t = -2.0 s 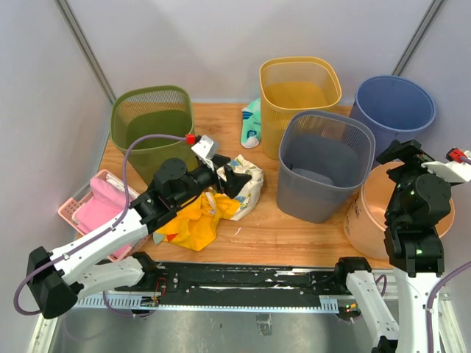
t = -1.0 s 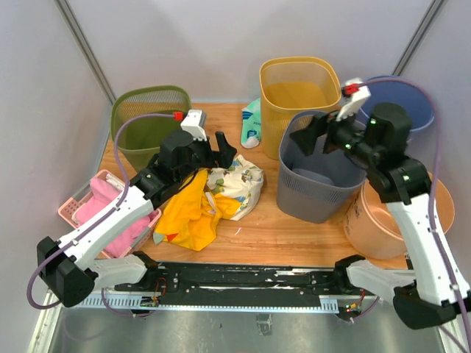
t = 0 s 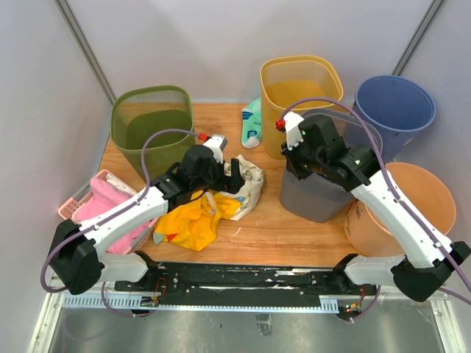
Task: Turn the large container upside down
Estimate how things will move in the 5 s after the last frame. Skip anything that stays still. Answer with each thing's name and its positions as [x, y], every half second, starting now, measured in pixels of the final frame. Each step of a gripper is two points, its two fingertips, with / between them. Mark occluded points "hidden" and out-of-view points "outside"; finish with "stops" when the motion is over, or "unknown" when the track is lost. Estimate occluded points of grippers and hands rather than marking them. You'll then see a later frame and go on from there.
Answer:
grey plastic bin: [330, 165] [329, 164] [330, 165] [331, 166] [322, 171] [276, 187] [275, 199] [279, 207] [276, 233] [277, 228] [277, 229]
green plastic bin: [155, 136] [155, 136] [152, 135] [142, 128] stops
white patterned cloth: [237, 187] [237, 187] [235, 185] [224, 178] stops
robot's left gripper: [220, 176]/[244, 181] [242, 186]/[264, 192] [217, 188]/[240, 190] [188, 174]/[212, 172] [202, 157]/[227, 160] [194, 142]/[219, 143] [205, 158]/[228, 158] [213, 186]/[231, 183] [224, 198]/[237, 192] [222, 192]/[236, 187] [214, 208]/[230, 203]
robot's right gripper: [289, 167]/[290, 166] [292, 163]/[293, 162] [295, 163]/[296, 162] [296, 164]/[297, 164] [294, 163]/[295, 162] [272, 168]/[273, 168] [296, 186]/[311, 186] [311, 194]/[331, 192] [316, 192]/[327, 195] [332, 189]/[355, 193] [321, 215]/[332, 217]

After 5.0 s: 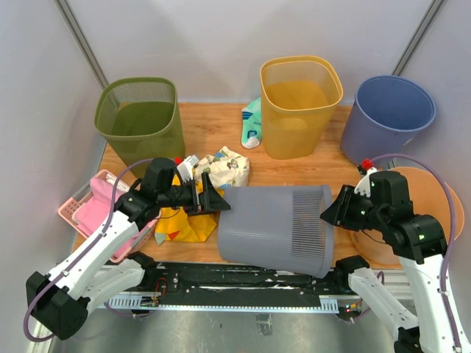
grey plastic bin: [277, 229] [275, 216] [273, 204] [275, 194] [262, 176] [269, 187] stops
green plastic bin: [141, 126] [141, 126] [141, 126] [141, 126] [141, 126] [141, 126] [141, 126] [141, 126] [142, 128] [155, 126] [174, 123]
yellow cloth: [188, 208] [188, 208] [189, 208] [190, 205] [190, 204] [190, 204] [190, 204] [190, 204] [191, 204] [194, 202] [195, 200]
white patterned cloth: [224, 176] [223, 174] [221, 170] [217, 166] [215, 164] [214, 163] [214, 163] [214, 163] [216, 163] [223, 162] [225, 160]
robot's left gripper: [214, 211]/[230, 206] [222, 208]/[234, 200] [221, 184]/[236, 175] [225, 173]/[239, 164] [267, 151]/[274, 151] [282, 165]/[290, 164] [245, 123]/[268, 128] [169, 87]/[197, 80] [176, 109]/[179, 109] [184, 76]/[185, 76] [182, 85]/[183, 84]
robot's right gripper: [323, 215]/[329, 217] [319, 203]/[322, 204] [316, 183]/[319, 184] [318, 175]/[320, 176] [312, 186]/[319, 189] [309, 191]/[320, 196] [334, 169]/[354, 173] [340, 171]/[362, 176] [337, 172]/[358, 176] stops

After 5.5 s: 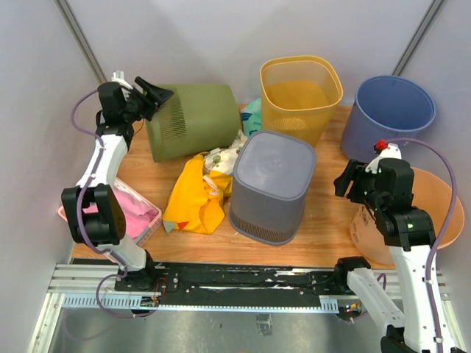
grey plastic bin: [272, 188] [272, 188] [272, 188] [272, 188] [272, 188] [264, 189] [230, 195] [222, 197] [222, 197] [220, 199] [216, 208]
green plastic bin: [191, 121] [184, 124] [183, 125] [183, 125] [180, 128] [180, 126] [177, 121] stops
peach round bucket: [406, 215] [406, 215] [406, 215] [406, 215] [406, 215] [406, 215] [406, 215] [406, 215] [403, 215] [390, 217] [363, 202]
yellow cloth: [197, 198] [197, 198] [197, 198] [197, 198] [197, 198] [194, 196] [184, 189] stops
white patterned cloth: [227, 159] [227, 159] [227, 159] [227, 159] [227, 159] [225, 159] [216, 157] stops
robot's left gripper: [163, 104]/[172, 92] [131, 106]/[150, 90] [136, 86]/[160, 75] [179, 100]/[203, 94] [243, 130]/[263, 133] [222, 104]/[248, 106] [223, 95]/[249, 97] [277, 114]/[300, 123] [281, 130]/[303, 139] [279, 155]/[300, 164] [264, 160]/[286, 169]
robot's right gripper: [337, 181]/[357, 185] [346, 181]/[368, 186] [353, 179]/[375, 185] [332, 154]/[353, 156] [325, 141]/[345, 145] [291, 159]/[305, 163] [270, 171]/[288, 169] [377, 182]/[405, 190] [359, 202]/[365, 204] [349, 197]/[361, 199] [336, 183]/[337, 183]

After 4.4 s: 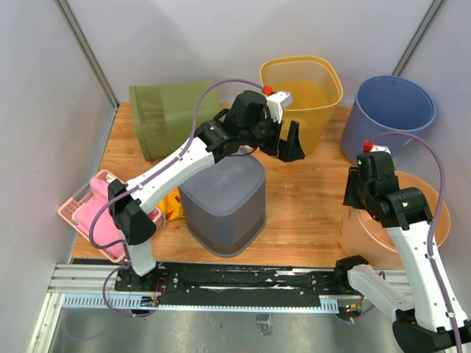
grey plastic bin: [222, 197] [216, 208] stops
peach round bucket: [394, 220] [373, 206] [321, 185] [306, 186] [301, 186] [302, 186] [303, 184] [306, 178] [311, 170] [318, 166] [325, 161]
robot's left gripper: [283, 146]/[304, 156] [264, 163]/[286, 172] [266, 149]/[290, 155] [268, 146]/[292, 151] [268, 145]/[291, 151] [254, 142]/[276, 146] [258, 154]/[278, 156] [268, 155]/[285, 155] [280, 147]/[295, 147] [317, 162]/[325, 166] [327, 155]/[337, 158]
robot's right gripper: [349, 197]/[362, 198] [343, 190]/[343, 190] [313, 170]/[314, 170] [313, 171]/[314, 173] [323, 189]/[336, 196] [330, 191]/[345, 199] [335, 190]/[342, 194] [336, 190]/[342, 193] [334, 196]/[343, 202] [328, 204]/[336, 211] [330, 213]/[344, 223]

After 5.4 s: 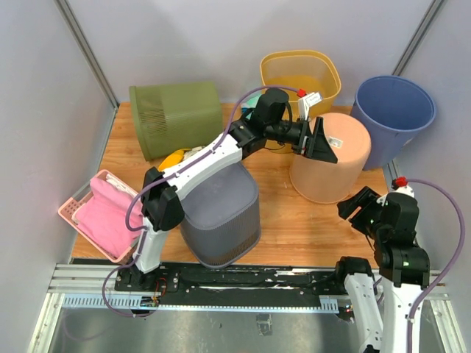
robot's left gripper: [325, 156]/[337, 160] [282, 115]/[303, 125] [148, 89]/[172, 79] [124, 100]/[145, 87] [143, 122]/[155, 112] [139, 122]/[153, 112] [139, 127]/[155, 113] [128, 114]/[147, 101] [130, 128]/[149, 116] [133, 134]/[146, 126] [128, 135]/[143, 126]
robot's right gripper: [340, 204]/[356, 214] [353, 180]/[373, 190] [352, 172]/[373, 180] [344, 167]/[365, 175] [339, 166]/[359, 173] [278, 130]/[296, 127] [240, 106]/[258, 104] [218, 101]/[234, 101] [208, 114]/[223, 113] [201, 117]/[214, 117] [202, 111]/[210, 113]

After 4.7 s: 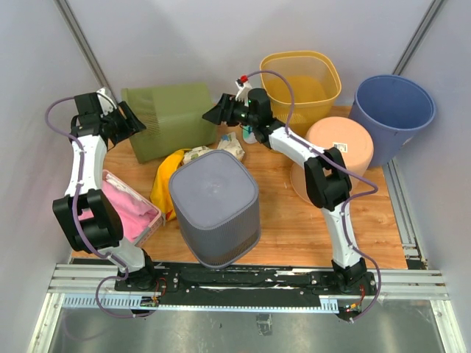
grey plastic bin: [216, 208] [216, 208] [216, 208] [216, 208] [216, 208] [216, 208] [216, 208] [218, 212] [221, 217] stops
green plastic bin: [169, 121] [173, 116] [188, 107] [202, 108] [206, 108] [206, 108] [206, 108] [208, 114] [212, 122] stops
white patterned cloth: [214, 157] [214, 157] [215, 157] [217, 161] [217, 162] [217, 163] [217, 163] [222, 166] [229, 170] stops
robot's left gripper: [131, 135]/[145, 126] [129, 134]/[144, 125] [139, 135]/[153, 124] [135, 133]/[152, 119] [132, 117]/[150, 104] [144, 82]/[158, 75] [153, 74]/[165, 68] [168, 88]/[174, 82] [169, 110]/[177, 105] [153, 113]/[169, 106] [148, 89]/[166, 83]
robot's right gripper: [202, 117]/[213, 118] [202, 107]/[210, 107] [185, 98]/[192, 94] [165, 119]/[173, 115] [194, 115]/[206, 110] [228, 139]/[245, 137] [250, 166]/[268, 162] [254, 173]/[272, 168] [250, 163]/[268, 160] [248, 141]/[265, 146] [240, 129]/[255, 137]

